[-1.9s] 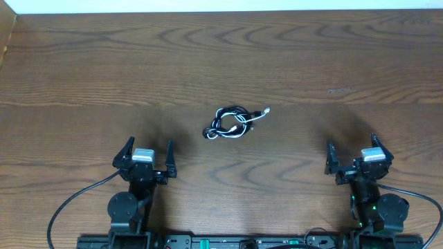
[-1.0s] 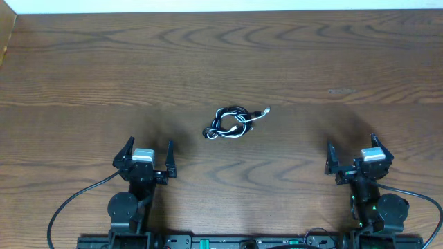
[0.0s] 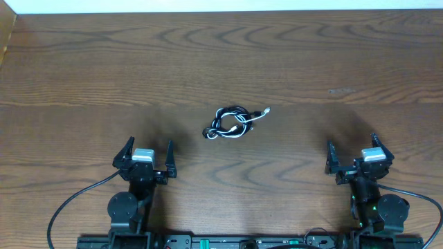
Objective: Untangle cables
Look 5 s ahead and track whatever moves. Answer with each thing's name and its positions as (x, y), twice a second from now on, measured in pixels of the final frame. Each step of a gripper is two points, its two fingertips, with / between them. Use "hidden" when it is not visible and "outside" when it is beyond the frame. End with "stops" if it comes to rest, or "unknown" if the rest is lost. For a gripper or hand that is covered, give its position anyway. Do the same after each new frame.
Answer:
white cable: (233, 124) (233, 124) (233, 124) (233, 124) (233, 120) (235, 101) (232, 98) (232, 92) (235, 88) (239, 89) (236, 93)
black cable: (232, 122) (232, 122) (232, 122) (232, 122) (232, 118) (232, 99) (234, 93) (235, 86) (238, 82) (241, 83) (240, 88)
robot's left gripper: (135, 138)/(171, 143) (140, 139)/(174, 143) (162, 103)/(192, 114) (197, 101)/(222, 115) (204, 125)/(221, 135) (216, 122)/(216, 122) (229, 83)/(229, 82) (236, 91)/(236, 90) (244, 69)/(244, 69) (241, 67)/(241, 67) (244, 86)/(244, 86)
robot's right gripper: (329, 141)/(369, 135) (324, 142)/(362, 135) (325, 130)/(363, 122) (311, 102)/(338, 98) (311, 103)/(338, 100) (312, 98)/(340, 95) (259, 96)/(276, 85) (240, 81)/(255, 74) (239, 77)/(256, 84) (250, 92)/(266, 96) (252, 94)/(269, 85)

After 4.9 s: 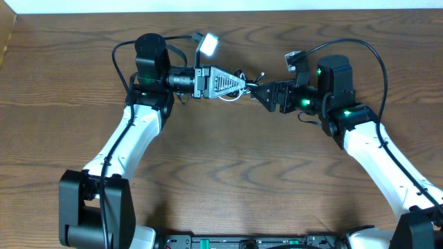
white cable: (238, 90) (230, 104) (246, 110) (265, 112) (263, 112) (256, 109) (254, 105) (251, 93) (244, 75) (260, 90) (288, 97)
black cable: (242, 84) (236, 103) (252, 110) (267, 112) (263, 113) (259, 111) (257, 108) (253, 93) (248, 68) (260, 86) (286, 95)
robot's left gripper: (244, 83)/(244, 84) (244, 88)/(244, 88) (234, 68)/(234, 68) (230, 89)/(231, 89) (290, 113)/(295, 118) (269, 110)/(281, 119) (253, 113)/(261, 119) (245, 56)/(246, 55) (242, 51)/(242, 49) (261, 83)/(262, 81) (282, 94)/(283, 93)
robot's right gripper: (253, 91)/(269, 87) (241, 110)/(245, 95) (252, 106)/(252, 106) (264, 115)/(282, 121) (327, 103)/(343, 116) (329, 105)/(346, 117) (329, 106)/(346, 118) (305, 94)/(324, 101) (252, 85)/(268, 81) (261, 71)/(278, 71) (296, 82)/(312, 87)

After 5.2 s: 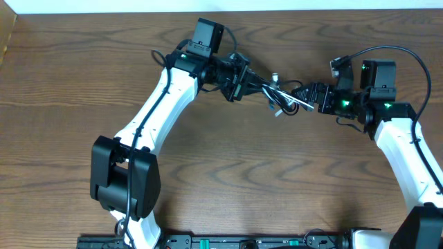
white cable: (284, 98) (263, 116) (291, 142) (288, 130) (286, 117) (290, 113) (306, 120) (297, 116) (282, 110) (283, 111) (292, 108)
black cable: (282, 96) (253, 107) (288, 131) (285, 122) (282, 113) (286, 111) (300, 119) (295, 114) (284, 107) (284, 105) (294, 103)
robot's left gripper: (267, 85)/(268, 84) (235, 95)/(236, 93) (228, 93)/(229, 92) (267, 111)/(287, 107) (283, 116)/(284, 116) (281, 87)/(281, 87) (246, 63)/(246, 63) (225, 78)/(225, 78) (196, 82)/(199, 80) (239, 92)/(248, 89) (273, 100)/(283, 98)
robot's right gripper: (294, 93)/(316, 97) (287, 122)/(309, 124) (304, 94)/(332, 108) (338, 103)/(363, 120) (335, 102)/(361, 116) (287, 102)/(304, 104) (325, 122)/(337, 129) (288, 115)/(303, 114) (271, 122)/(271, 122) (278, 81)/(278, 81) (285, 77)/(285, 77)

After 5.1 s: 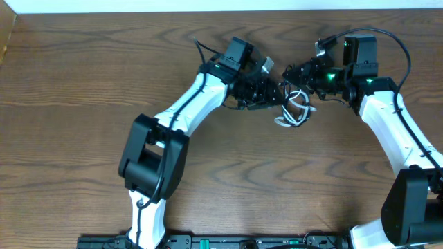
white cable: (293, 108) (305, 93) (271, 94) (242, 97) (241, 85) (232, 74) (240, 85) (279, 107) (290, 112) (280, 110) (278, 107)
black cable: (296, 102) (304, 83) (271, 86) (243, 98) (244, 89) (238, 75) (246, 90) (281, 111) (294, 109) (288, 107) (290, 108)
robot's left gripper: (276, 104)/(285, 102) (299, 93)/(300, 92) (261, 97)/(262, 96) (240, 83)/(241, 83) (248, 62)/(248, 61) (229, 43)/(229, 43) (244, 45)/(245, 44) (192, 62)/(193, 62) (208, 77)/(225, 76) (266, 107)/(281, 106) (280, 114)/(288, 115)
robot's right gripper: (284, 75)/(284, 75) (285, 61)/(285, 61) (324, 79)/(324, 79) (289, 89)/(299, 90) (252, 88)/(260, 88) (260, 93)/(261, 93) (236, 83)/(248, 86) (305, 113)/(306, 114) (296, 103)/(296, 103) (292, 102)/(292, 102) (292, 102)/(292, 102)

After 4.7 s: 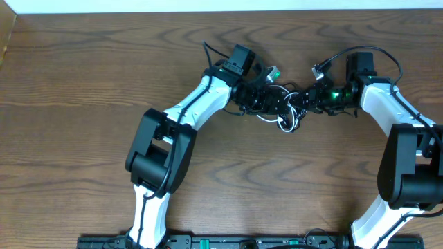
white cable: (280, 110) (276, 105) (240, 99) (165, 94) (161, 90) (205, 92) (235, 84) (338, 72) (398, 62) stops
black cable: (289, 107) (291, 109) (294, 111) (303, 117) (298, 115) (289, 111) stops
robot's left gripper: (275, 111)/(289, 112) (268, 109)/(269, 110) (187, 58)/(188, 58) (130, 52)/(131, 51) (143, 41)/(145, 41) (195, 57)/(196, 57) (206, 63)/(219, 62) (189, 61)/(211, 59) (193, 63)/(214, 60) (260, 110)/(279, 118) (286, 122)/(299, 132)
robot's right gripper: (292, 102)/(292, 102) (293, 104)/(294, 104) (319, 116)/(323, 117) (327, 126)/(336, 129) (288, 95)/(311, 95) (231, 72)/(241, 43) (241, 38)/(241, 38) outside (416, 33)/(441, 56) (372, 48)/(400, 67) (342, 81)/(370, 95)

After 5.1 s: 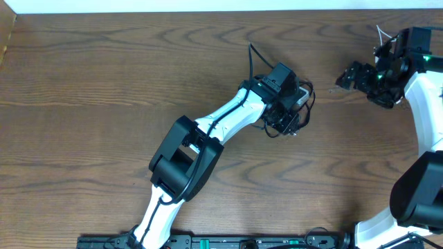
black cable: (289, 111) (276, 93) (254, 95) (217, 90) (168, 71) (205, 88) (234, 101) (285, 97) (289, 101) stops
robot's left gripper: (288, 124)/(297, 130) (278, 80)/(279, 81) (258, 70)/(259, 70) (252, 60)/(253, 60) (171, 30)/(172, 30) (216, 57)/(217, 57) (227, 61)/(227, 61) (142, 64)/(143, 63) (204, 66)/(216, 66) (261, 73)/(272, 75) (281, 79)/(291, 81)
robot's right gripper: (338, 81)/(366, 95) (300, 80)/(323, 88) (282, 75)/(297, 82) (257, 86)/(271, 92) (301, 99)/(305, 100) (255, 78)/(268, 75) (249, 97)/(249, 97) (315, 98)/(315, 98) (294, 99)/(294, 99) (296, 87)/(296, 87) (296, 87)/(296, 87)

